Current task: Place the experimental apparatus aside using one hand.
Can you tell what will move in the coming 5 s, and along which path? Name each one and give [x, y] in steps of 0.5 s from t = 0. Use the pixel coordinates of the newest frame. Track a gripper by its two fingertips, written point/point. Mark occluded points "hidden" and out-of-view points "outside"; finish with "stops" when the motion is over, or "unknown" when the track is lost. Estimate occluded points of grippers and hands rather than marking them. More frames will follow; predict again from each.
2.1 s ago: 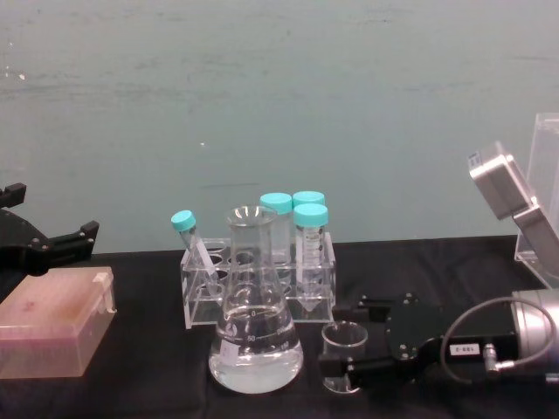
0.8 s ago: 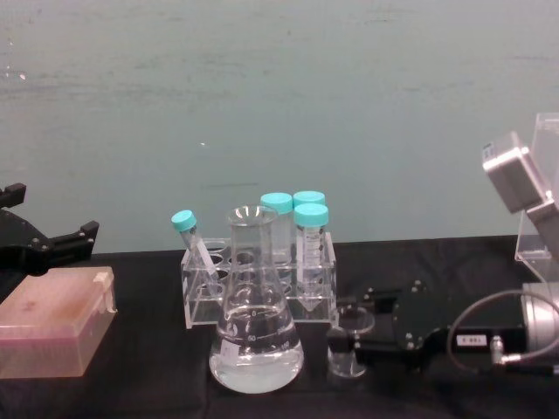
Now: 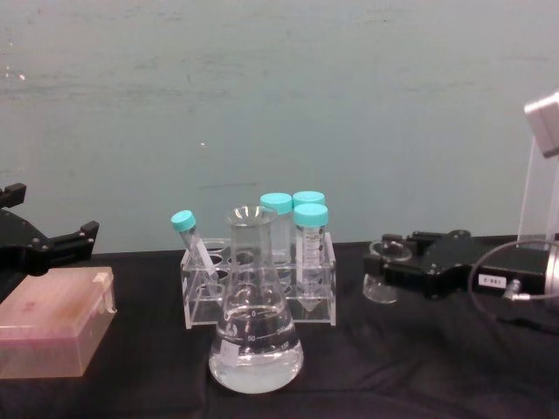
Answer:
small glass beaker: [385, 271] [410, 245] [431, 237] [452, 235] [472, 243] [488, 250] [494, 255] [492, 257] [492, 258] [489, 259] [488, 260]
robot's right gripper: [366, 261]/[383, 244] [392, 234]/[413, 220] [412, 225]/[437, 212] [434, 223]/[463, 212] [459, 227]/[489, 217] [472, 237]/[502, 228] [476, 243]/[506, 233] [475, 246]/[505, 236] [475, 244]/[504, 235] [470, 247]/[500, 237] [471, 246]/[500, 237]

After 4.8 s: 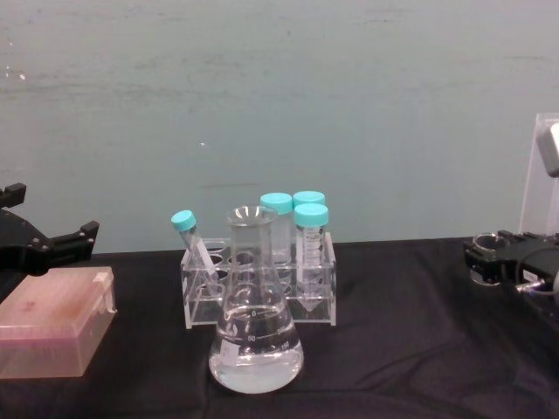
robot's right gripper: [470, 246]/[500, 237] [471, 246]/[500, 237] [466, 248]/[506, 235] [457, 251]/[516, 233] [455, 244]/[514, 225] [452, 215]/[512, 192] [441, 188]/[501, 160] [430, 183]/[488, 153] [418, 204]/[472, 170] [386, 229]/[431, 192] [357, 241]/[397, 199]

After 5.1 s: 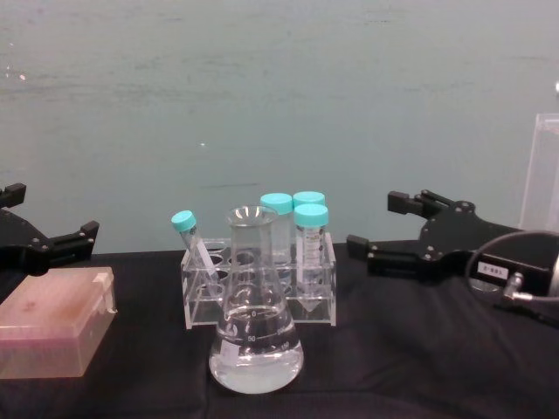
robot's right gripper: [351, 242]/[391, 199] [326, 245]/[363, 199] [307, 248]/[343, 202] [293, 249]/[326, 202] [279, 249]/[313, 202] [266, 250]/[300, 205] [259, 251]/[292, 207] [248, 255]/[281, 209] [241, 254]/[274, 209] [234, 256]/[267, 212] [221, 259]/[255, 215]

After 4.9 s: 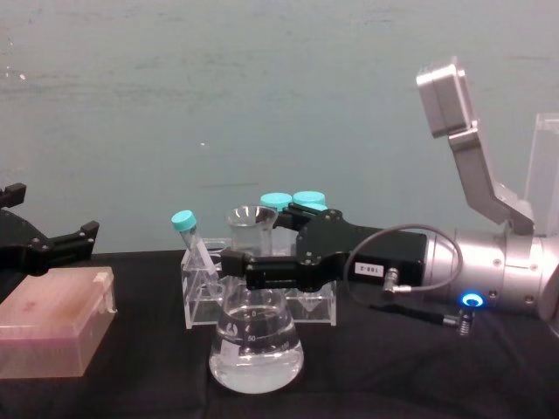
conical flask with clear liquid: [255, 307] [255, 307] [255, 307] [255, 307] [255, 307] [256, 307] [257, 305] [266, 292] [283, 276] [319, 265] [377, 263]
robot's right gripper: [224, 258]/[258, 214] [216, 258]/[251, 214] [212, 256]/[248, 213] [212, 256]/[247, 212] [214, 252]/[244, 215] [221, 243]/[238, 223] [222, 243]/[239, 223] [231, 230]/[248, 211] [249, 211]/[266, 193] [282, 195]/[300, 178] [344, 193]/[363, 176]

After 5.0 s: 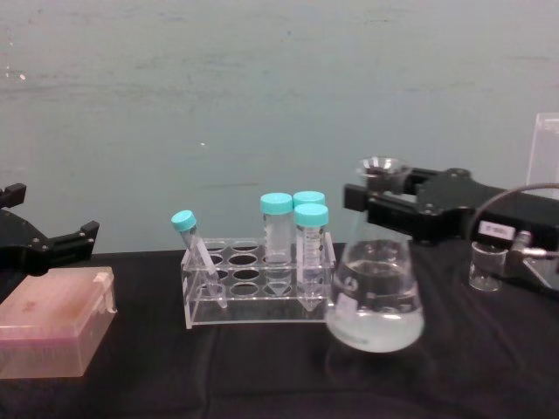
conical flask with clear liquid: [377, 263] [444, 262] [474, 258] [490, 254] [505, 255] [510, 256] [509, 262] [510, 265] stops
robot's right gripper: [344, 193]/[363, 176] [419, 193]/[439, 178] [448, 193]/[469, 179] [465, 189]/[487, 176] [483, 193]/[505, 180] [487, 192]/[509, 179] [484, 201]/[506, 188] [487, 204]/[509, 192] [488, 207]/[511, 196] [488, 208]/[511, 196] [478, 213]/[517, 194]

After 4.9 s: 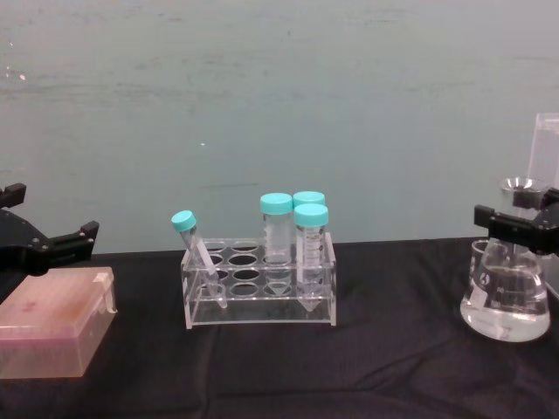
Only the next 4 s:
robot's right gripper: [481, 212]/[515, 195] [475, 215]/[524, 191] [479, 207]/[529, 182] [489, 188]/[540, 162] [481, 155]/[533, 121] [450, 163]/[496, 123] [483, 205]/[525, 164] [515, 247]/[556, 203] [514, 247]/[555, 203]

